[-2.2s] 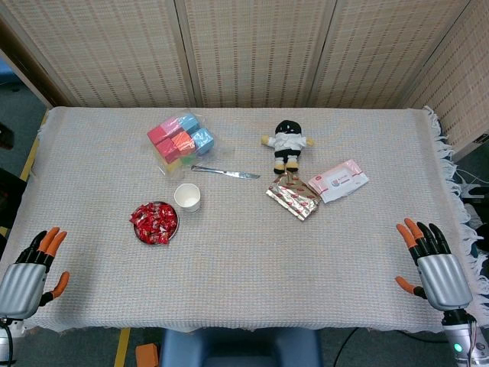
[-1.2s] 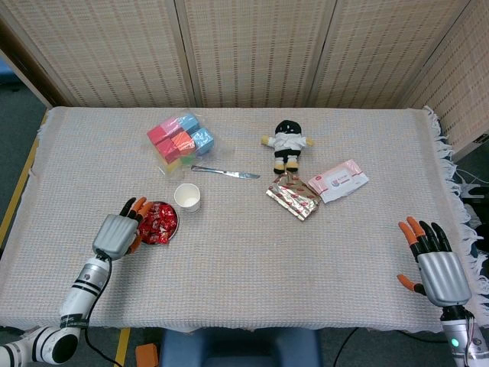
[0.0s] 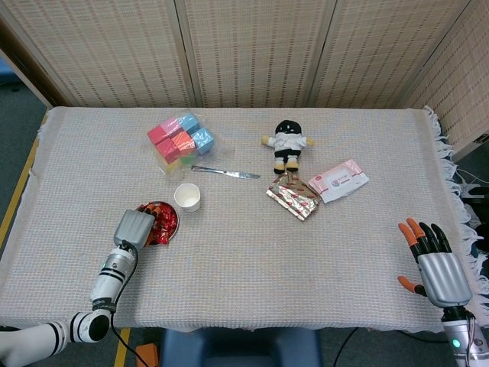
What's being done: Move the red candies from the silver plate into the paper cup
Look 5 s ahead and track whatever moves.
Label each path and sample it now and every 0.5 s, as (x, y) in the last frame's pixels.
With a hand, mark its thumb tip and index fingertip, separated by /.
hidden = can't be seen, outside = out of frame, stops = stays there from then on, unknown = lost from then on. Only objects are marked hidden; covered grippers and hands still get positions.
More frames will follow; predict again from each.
red wrapped candy: (154, 213) hidden hidden hidden hidden hidden hidden (188, 203) stops
left robot hand: (152, 235)/(160, 210) (153, 232)/(158, 213) (154, 228)/(157, 216) (155, 225)/(157, 216) (153, 214)/(155, 206) (175, 198)/(177, 186) (181, 202)/(186, 181) (181, 209)/(191, 180) (160, 236)/(169, 203) (159, 238)/(169, 211) (158, 235)/(165, 215)

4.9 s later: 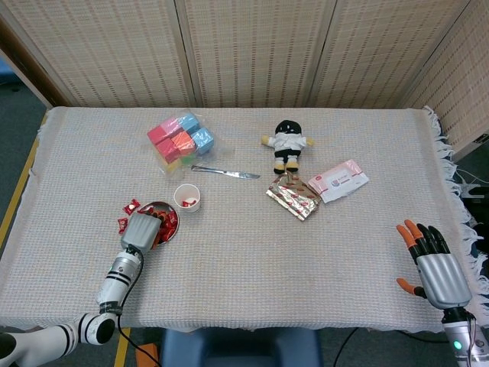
red wrapped candy: hidden hidden hidden (154, 215) (169, 207) (184, 199) (190, 196) (190, 200) (194, 208) (204, 237) (206, 243)
left robot hand: (158, 236)/(165, 215) (158, 233)/(163, 218) (158, 229)/(162, 216) (155, 217)/(158, 205) (169, 203)/(172, 189) (185, 195)/(188, 181) (191, 192)/(194, 178) (190, 196)/(193, 182) (191, 198)/(195, 183) (190, 196)/(194, 182) (194, 199)/(202, 180)

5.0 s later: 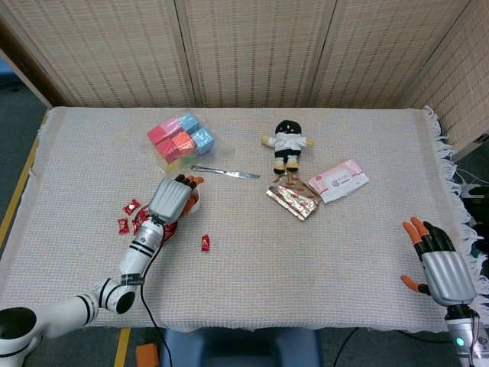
red wrapped candy: (206, 243) (206, 243) (206, 243) (205, 245) (203, 242) (196, 203) (194, 195) (193, 198) stops
left robot hand: (194, 199)/(202, 180) (182, 254)/(194, 232) (197, 260)/(211, 238) (201, 255)/(212, 238) (202, 245)/(207, 232) (195, 207)/(199, 193) (192, 198)/(198, 182) (173, 213)/(182, 191) (141, 233)/(151, 205) (141, 237)/(150, 213) (144, 237)/(150, 220)
right robot hand: (402, 277)/(404, 223) (398, 283)/(397, 229) (397, 285)/(396, 232) (398, 285)/(397, 231) (398, 285)/(397, 230) (397, 283)/(397, 228) (399, 281)/(399, 227) (398, 282)/(397, 229) stops

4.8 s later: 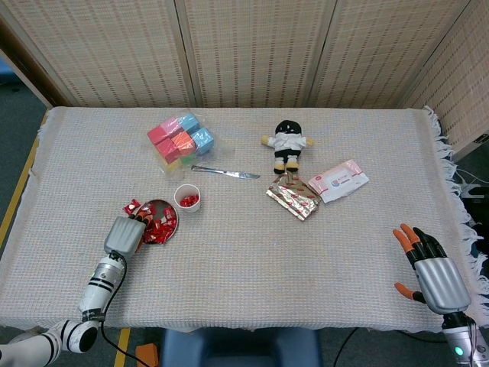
red wrapped candy: hidden hidden (131, 253) (130, 252) (129, 252) (129, 252) hidden hidden (129, 252) (130, 252) (136, 243)
left robot hand: (142, 238)/(149, 219) (147, 236)/(151, 222) (145, 231)/(148, 218) (147, 214)/(150, 199) (176, 202)/(180, 188) (188, 199)/(194, 182) (182, 205)/(190, 185) (154, 238)/(161, 217) (137, 263)/(144, 245) (133, 261)/(138, 247) (138, 248)/(141, 235)

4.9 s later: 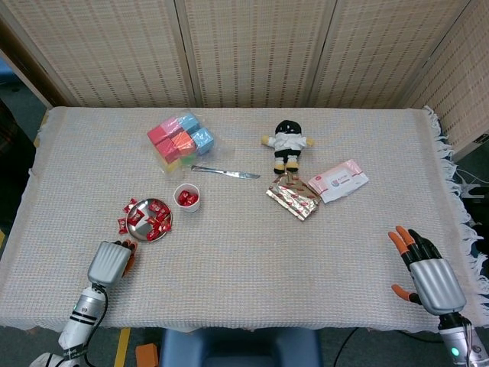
silver plate: (150, 220) (150, 220) (150, 220) (150, 220) (150, 220) (150, 220) (154, 218) (160, 215) stops
red wrapped candy: (123, 226) hidden (123, 226) (123, 226) (123, 226) (123, 226) (123, 226) hidden (123, 226) (126, 227) (132, 229)
red wrapped candy: (131, 252) (157, 209) (186, 190) hidden hidden (187, 196) stops
left robot hand: (133, 257)/(136, 244) (158, 214)/(162, 202) (186, 194)/(190, 180) (194, 199)/(203, 177) (146, 215)/(154, 188) (120, 228)/(127, 200) (131, 232)/(140, 204) (138, 231)/(146, 200) (122, 234)/(129, 205) (117, 236)/(120, 215) (123, 236)/(126, 220)
right robot hand: (393, 286)/(390, 233) (393, 284)/(389, 231) (398, 279)/(397, 226) (397, 281)/(395, 227) (393, 285)/(390, 231) (392, 287)/(388, 234) stops

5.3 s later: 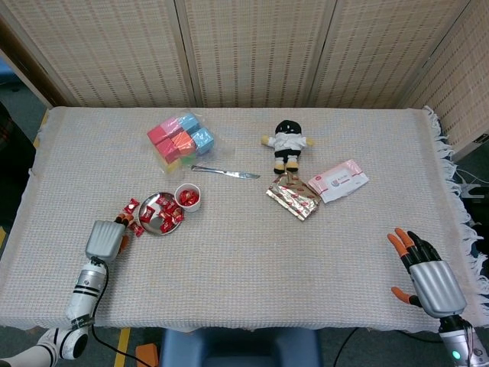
silver plate: (161, 214) (160, 213) (149, 211) (147, 213) (146, 218) stops
red wrapped candy: (136, 229) (136, 229) (134, 233) (134, 237) (134, 242) (133, 244) (134, 245) (135, 245) (136, 246) (131, 245) (138, 221)
left robot hand: (126, 238)/(131, 218) (135, 236)/(140, 219) (134, 237)/(139, 222) (135, 241)/(139, 224) (133, 247)/(136, 229) (131, 249)/(135, 232) (130, 252)/(134, 232) (130, 254)/(134, 237) (133, 254)/(137, 238) (128, 251)/(131, 236) (145, 221)/(148, 203)

